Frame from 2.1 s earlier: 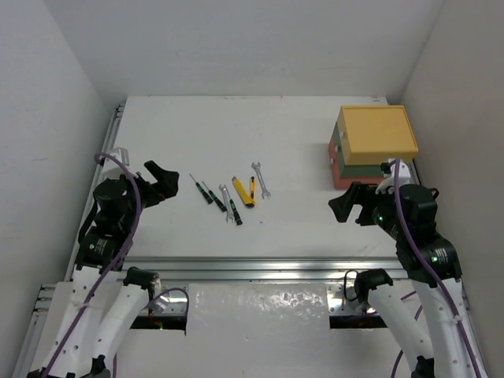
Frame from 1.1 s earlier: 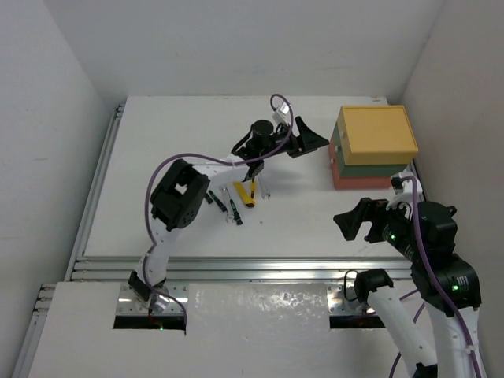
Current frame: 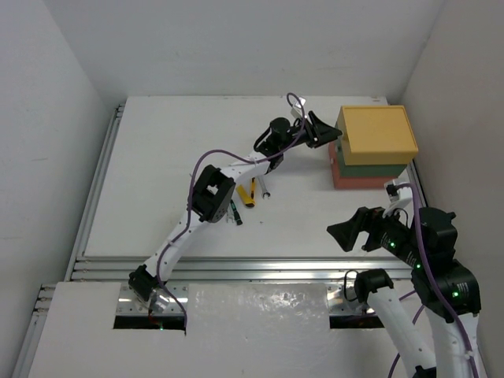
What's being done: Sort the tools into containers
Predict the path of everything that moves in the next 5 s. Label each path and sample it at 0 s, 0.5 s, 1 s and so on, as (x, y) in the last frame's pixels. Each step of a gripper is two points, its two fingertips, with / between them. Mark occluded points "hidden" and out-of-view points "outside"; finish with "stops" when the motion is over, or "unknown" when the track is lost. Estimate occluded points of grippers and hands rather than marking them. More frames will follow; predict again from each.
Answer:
yellow drawer: (375, 135) (375, 135) (375, 135) (375, 136) (374, 137) (360, 136) (348, 135) stops
robot's left gripper: (338, 135)/(341, 132) (342, 129)/(344, 126) (342, 130)/(343, 128) (342, 133)/(344, 131) (342, 135)/(343, 134) (325, 130)/(326, 129) (312, 131)/(313, 128) (246, 107)/(262, 92) (167, 175)/(192, 163) (155, 189)/(182, 182) (156, 189)/(183, 182)
robot's right gripper: (329, 227)/(353, 221) (329, 229)/(352, 222) (328, 229)/(352, 223) (328, 229)/(352, 223) (328, 229)/(351, 222) (328, 228)/(351, 222) (325, 228)/(347, 222) (306, 208)/(326, 208) (248, 190)/(262, 185) (238, 190)/(247, 185) (239, 195)/(240, 194)

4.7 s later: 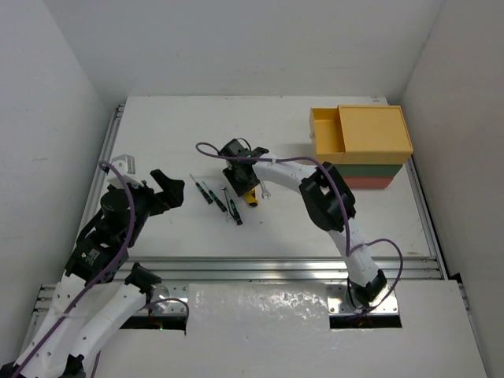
large yellow utility knife: (246, 191) (243, 184) (323, 114) (325, 138) hidden hidden hidden hidden (319, 139) stops
small yellow utility knife: (253, 190) (253, 190) (253, 190) (253, 190) (253, 190) (253, 190) (254, 190) (252, 194) (260, 194) (285, 170) (317, 128)
robot's left gripper: (156, 189)/(183, 182) (156, 189)/(183, 182) (162, 190)/(189, 183) (196, 197)/(223, 193) (243, 180)/(261, 177) (249, 187)/(262, 187) (251, 188)/(260, 187) (251, 192)/(252, 192) (263, 184)/(264, 183) (264, 187)/(280, 180) (215, 174)/(240, 164)
robot's right gripper: (240, 194)/(247, 189) (239, 187)/(241, 185) (321, 100)/(325, 99) (324, 116)/(340, 113) (317, 141)/(336, 139) (317, 170)/(335, 167) (313, 170)/(331, 167) (297, 178)/(313, 175) (264, 204)/(277, 199) (270, 195)/(270, 195) (315, 122)/(315, 122)

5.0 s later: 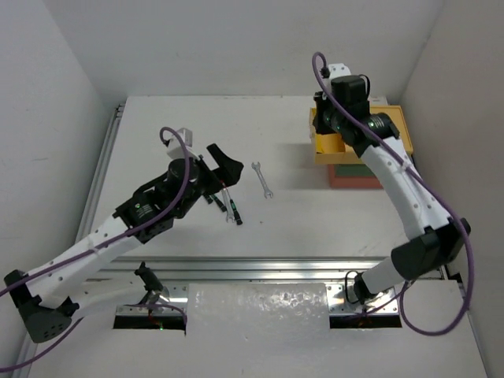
yellow drawer: (346, 135) (346, 135) (346, 135) (366, 135) (371, 135) stops
small yellow utility knife: (317, 128) (320, 142) (320, 142) hidden hidden hidden hidden hidden hidden hidden hidden
robot's left gripper: (215, 174)/(240, 164) (171, 191)/(200, 181) (163, 200)/(193, 192) (164, 199)/(194, 191) (165, 199)/(195, 192) (167, 198)/(197, 192) (225, 186)/(251, 183) (308, 150)/(325, 145) (319, 149)/(326, 142) (326, 151)/(330, 144) (334, 148)/(337, 144)
robot's right gripper: (315, 122)/(315, 122) (313, 128)/(327, 125) (297, 134)/(297, 134) (333, 131)/(333, 131) (337, 131)/(337, 131) (336, 135)/(338, 134) (308, 158)/(334, 151) (333, 187)/(363, 181) (333, 214)/(357, 203) (326, 223)/(349, 211) (328, 225)/(350, 212)

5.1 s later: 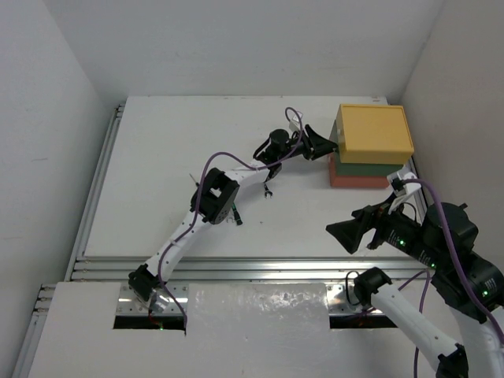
green drawer: (366, 150) (362, 150) (350, 151) (342, 151) stops
green and black screwdriver: (234, 207) (234, 207) (234, 207) (234, 207) (234, 207) (234, 207) (237, 206) (264, 181) (317, 135) (317, 154) hidden
green and black screwdriver: (202, 190) (202, 190) hidden hidden (202, 190) (202, 190) (200, 190) (195, 192) (188, 194) (184, 195) (182, 195)
robot's left gripper: (335, 148)/(336, 144) (332, 149)/(333, 148) (317, 153)/(317, 152) (308, 151)/(310, 148) (244, 121)/(262, 106) (145, 169)/(171, 156) (144, 188)/(172, 179) (150, 187)/(178, 179) (167, 195)/(193, 185) (160, 189)/(186, 179) (170, 207)/(186, 202)
robot's right gripper: (328, 226)/(350, 213) (329, 227)/(351, 214) (326, 228)/(348, 216) (321, 228)/(343, 216) (294, 217)/(315, 211) (236, 204)/(249, 199) (234, 210)/(239, 208) (251, 190)/(251, 190) (324, 131)/(324, 130) (315, 141)/(329, 138) (296, 152)/(310, 147)

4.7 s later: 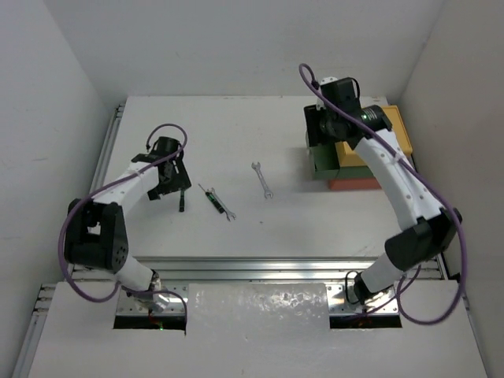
green and black screwdriver: (182, 195) (183, 195) (203, 182) (239, 185) (251, 183) (266, 169) (320, 143) (318, 154) hidden hidden hidden
green and black screwdriver: (212, 199) (212, 199) (212, 199) hidden hidden (212, 199) (212, 199) (212, 199) (212, 199) (211, 202) (224, 199)
robot's left gripper: (162, 197)/(182, 190) (177, 208)/(185, 206) (200, 199)/(201, 198) (244, 203)/(245, 203) (254, 200)/(255, 200) (239, 191)/(258, 187) (213, 202)/(237, 195) (203, 204)/(229, 196) (208, 206)/(221, 200) (214, 203)/(216, 201) (219, 205)/(221, 204)
robot's right gripper: (311, 139)/(326, 136) (293, 163)/(307, 158) (267, 183)/(286, 178) (243, 177)/(254, 176) (243, 177)/(248, 176) (255, 169)/(257, 169) (318, 139)/(321, 139) (312, 143)/(326, 141) (300, 171)/(314, 167) (295, 172)/(309, 168) (263, 192)/(277, 189)

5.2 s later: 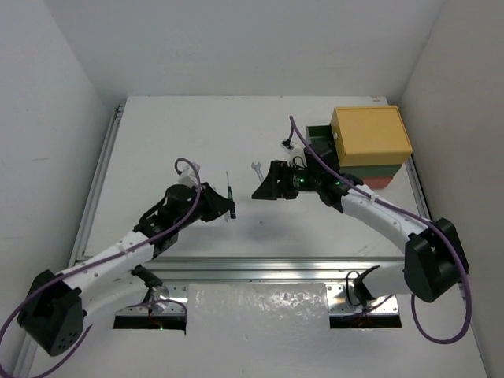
green drawer: (340, 151) (340, 151) (340, 151) (342, 151) (346, 151) (352, 151) (366, 150) stops
green and black screwdriver: (231, 197) (242, 196) (306, 134) (321, 142) hidden hidden hidden hidden hidden hidden hidden
robot's left gripper: (231, 203)/(232, 203) (240, 204)/(246, 204) (206, 201)/(229, 194) (197, 210)/(221, 205) (189, 196)/(213, 195) (192, 199)/(216, 199) (192, 199)/(216, 200) (236, 190)/(255, 186) (300, 166)/(312, 157) (321, 170)/(326, 163) (329, 170)/(332, 165)
robot's right gripper: (253, 196)/(265, 195) (235, 195)/(235, 195) (299, 134)/(301, 134) (318, 145)/(327, 143) (291, 152)/(291, 152) (319, 149)/(319, 149) (327, 149)/(327, 149) (307, 153)/(337, 149) (315, 203)/(340, 195) (320, 218)/(343, 208) (320, 228)/(341, 217)

